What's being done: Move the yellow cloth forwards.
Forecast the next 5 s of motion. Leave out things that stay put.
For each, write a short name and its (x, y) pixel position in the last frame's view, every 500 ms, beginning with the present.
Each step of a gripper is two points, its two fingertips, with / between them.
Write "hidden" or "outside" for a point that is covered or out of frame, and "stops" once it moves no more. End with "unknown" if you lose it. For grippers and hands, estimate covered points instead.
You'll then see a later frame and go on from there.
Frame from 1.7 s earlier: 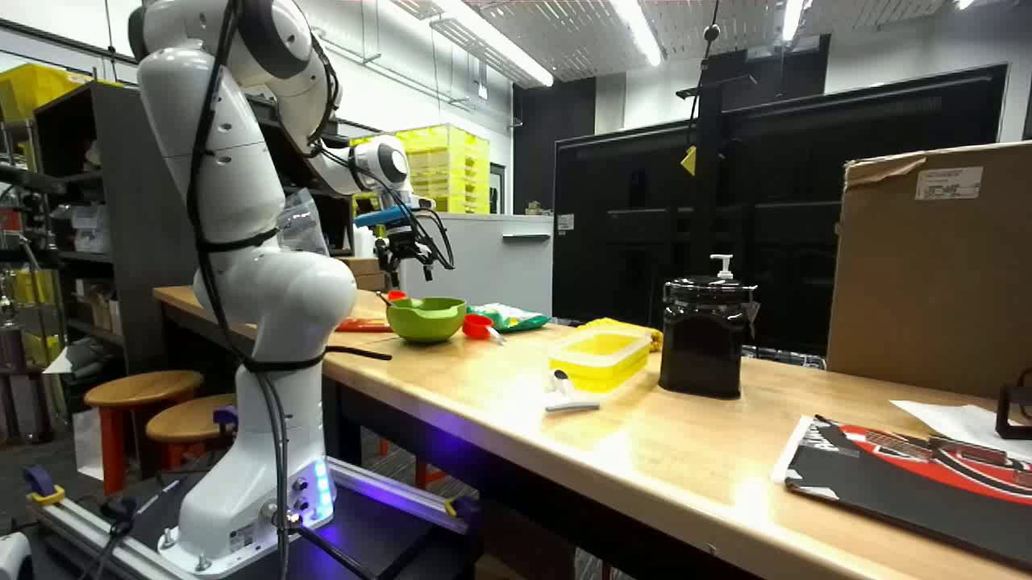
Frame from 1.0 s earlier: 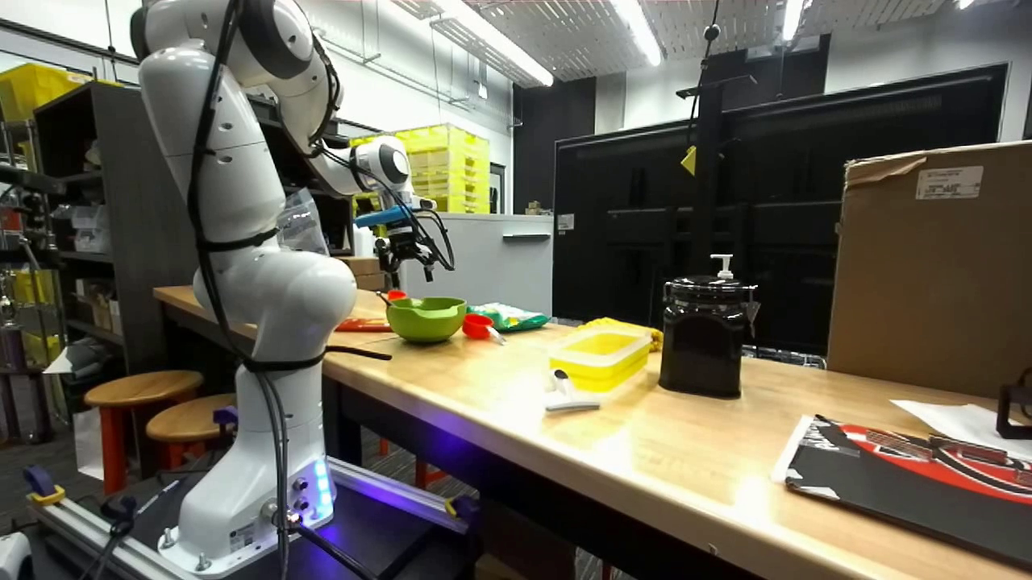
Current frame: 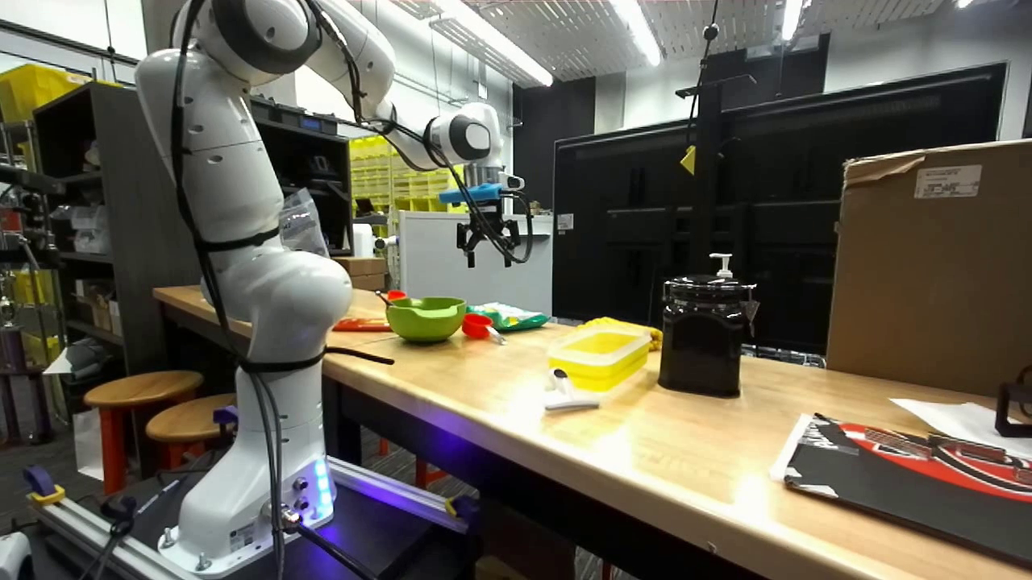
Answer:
gripper: (507, 267)/(474, 268) (514, 267)/(481, 268) (521, 269)/(487, 270) (552, 280)/(517, 281) (588, 285)/(552, 285) (590, 288)/(554, 289) (606, 307)/(569, 306) (620, 320)/(583, 317) (633, 336)/(596, 333) (630, 340)/(612, 338) (624, 339)/(618, 338)

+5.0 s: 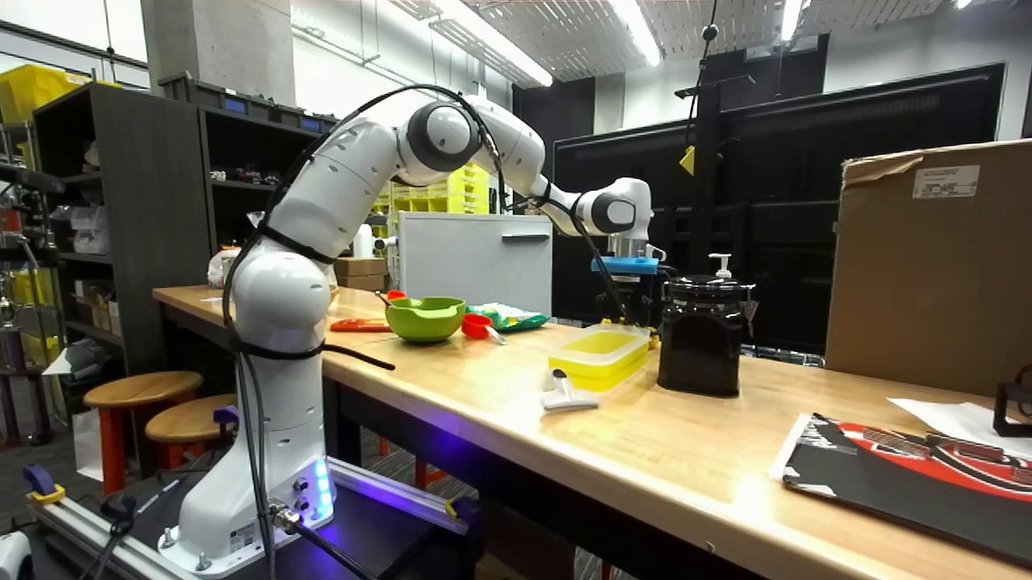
yellow cloth: (619, 335) (616, 337) (598, 339) (579, 341) (548, 345) (518, 348) (494, 351) (473, 352) (457, 354) stops
yellow plastic container: (600, 359) (600, 359) (585, 364) (569, 369) (557, 377) (548, 385) (541, 391) stops
white can opener: (566, 395) (566, 395) (558, 405) (550, 415) (532, 501) (522, 549) hidden hidden hidden hidden hidden
gripper: (624, 339)/(618, 338) (622, 340)/(616, 339) (613, 341)/(607, 341) (592, 345)/(586, 344) (564, 348)/(559, 347) (536, 352)/(531, 350) (513, 355)/(509, 353) (492, 358)/(488, 356) (476, 360)/(473, 357) (471, 363)/(460, 355) (478, 358)/(456, 347)

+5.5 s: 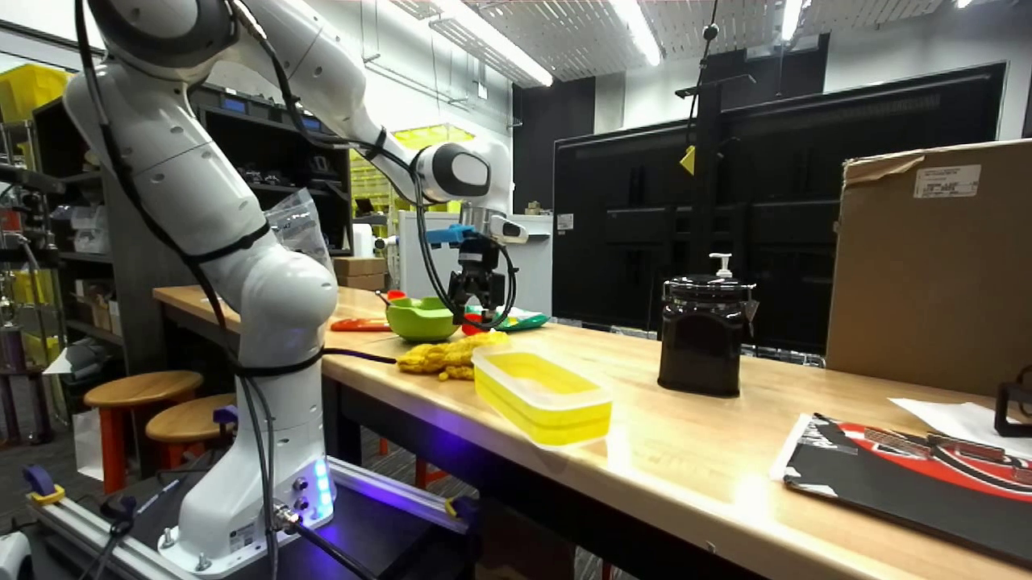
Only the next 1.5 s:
gripper: (485, 331)/(459, 325) (490, 285)/(462, 285) (487, 249)/(457, 253) (472, 237)/(444, 239)

